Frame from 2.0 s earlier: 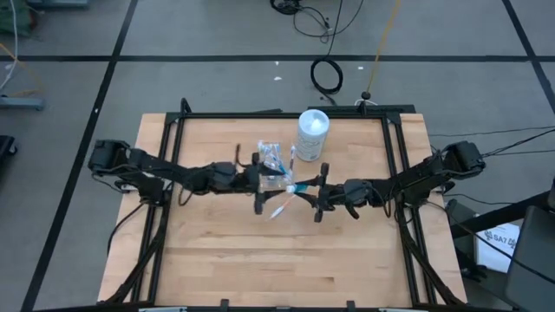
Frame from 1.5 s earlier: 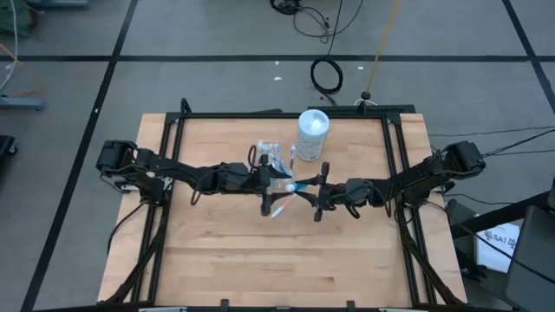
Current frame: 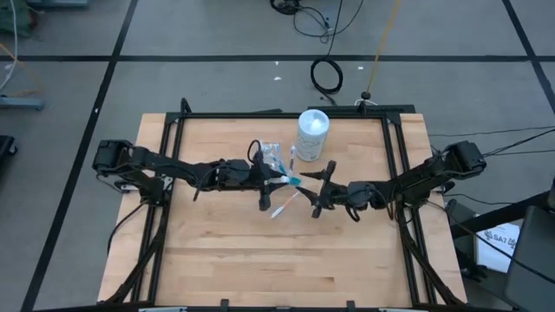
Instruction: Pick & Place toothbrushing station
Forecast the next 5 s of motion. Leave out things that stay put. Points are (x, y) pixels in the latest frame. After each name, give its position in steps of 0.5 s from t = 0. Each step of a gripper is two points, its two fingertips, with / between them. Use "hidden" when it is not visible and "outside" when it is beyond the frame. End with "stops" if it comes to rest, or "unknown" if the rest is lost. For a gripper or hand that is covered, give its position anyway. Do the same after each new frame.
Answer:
teal and white toothpaste tube: (285, 180) (277, 177) (269, 173) (267, 172) (269, 172) stops
robot's left gripper: (287, 176)/(288, 183) (266, 168)/(269, 174) (258, 167)/(263, 172) (260, 166)/(265, 169) (262, 169)/(266, 172) (263, 167)/(268, 171) (264, 167)/(268, 174) (264, 165)/(269, 174) (263, 154)/(267, 161) stops
robot's right gripper: (296, 186)/(300, 174) (299, 189)/(304, 176) (299, 189)/(304, 176) (299, 189)/(303, 176) (299, 188)/(303, 175) (299, 188)/(303, 175) (299, 188)/(303, 176) (299, 189)/(303, 176) (305, 185)/(310, 174) (309, 187)/(314, 178) (306, 188)/(312, 179)

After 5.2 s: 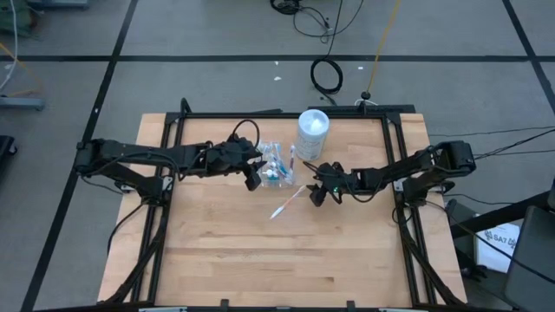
robot's left gripper: (263, 154)/(266, 161) (263, 154)/(266, 161) (263, 154)/(266, 161) (263, 154)/(266, 161) (263, 154)/(267, 161) (263, 154)/(266, 161) (263, 156)/(267, 164) (266, 175)/(268, 182) (269, 205)/(271, 212) (272, 206)/(275, 217) (270, 210)/(273, 219)
robot's right gripper: (306, 186)/(312, 178) (305, 188)/(310, 182) (302, 188)/(306, 183) (298, 185)/(303, 179) (300, 187)/(303, 183) (301, 186)/(301, 186) stops

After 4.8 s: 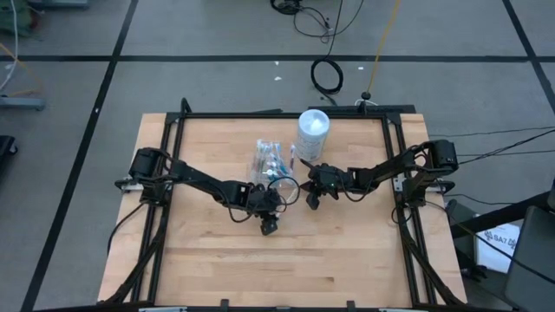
pink and white toothbrush: (283, 206) (282, 202) (282, 198) (284, 190) (287, 182) (289, 176) (291, 174) (297, 169) (303, 164) (305, 160) (291, 164)
robot's left gripper: (272, 209)/(276, 220) (271, 212)/(272, 216) (270, 211)/(270, 213) (264, 179)/(264, 179) (269, 179)/(269, 180) (271, 182)/(271, 182) (271, 180)/(271, 181) (270, 178)/(271, 183) (265, 175)/(267, 185) (260, 156)/(264, 165) (261, 155)/(264, 164)
robot's right gripper: (300, 187)/(300, 187) (294, 185)/(295, 182) (293, 184)/(294, 178) (298, 200)/(298, 190) (287, 183)/(289, 169) (279, 180)/(280, 169) (279, 176)/(279, 174) (278, 180)/(278, 179) (283, 173)/(283, 172) (297, 157)/(297, 157) (289, 160)/(290, 159)

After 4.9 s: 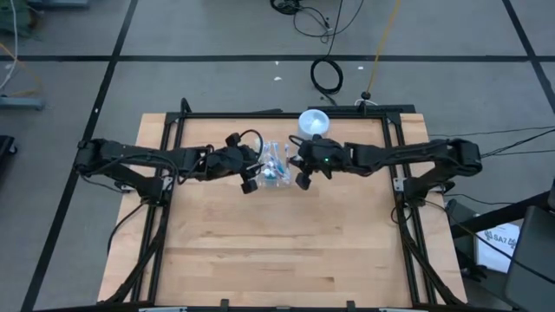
pink and white toothbrush: (292, 164) (285, 164) (282, 164) stops
robot's left gripper: (261, 154)/(264, 163) (260, 155)/(263, 165) (260, 157)/(263, 166) (259, 157)/(262, 167) (258, 157)/(261, 167) (258, 157)/(261, 167) (257, 157)/(260, 167) (228, 145)/(232, 154) (213, 148)/(216, 158) (207, 154)/(209, 163) (213, 163)/(215, 172)
robot's right gripper: (290, 161)/(290, 160) (290, 165)/(290, 164) (290, 169)/(292, 164) (290, 164)/(293, 156) (290, 165)/(291, 164) (289, 168)/(289, 166) (292, 171)/(294, 163) (324, 166)/(326, 156) (343, 178)/(343, 168) (354, 184)/(352, 174) (352, 188)/(350, 179)

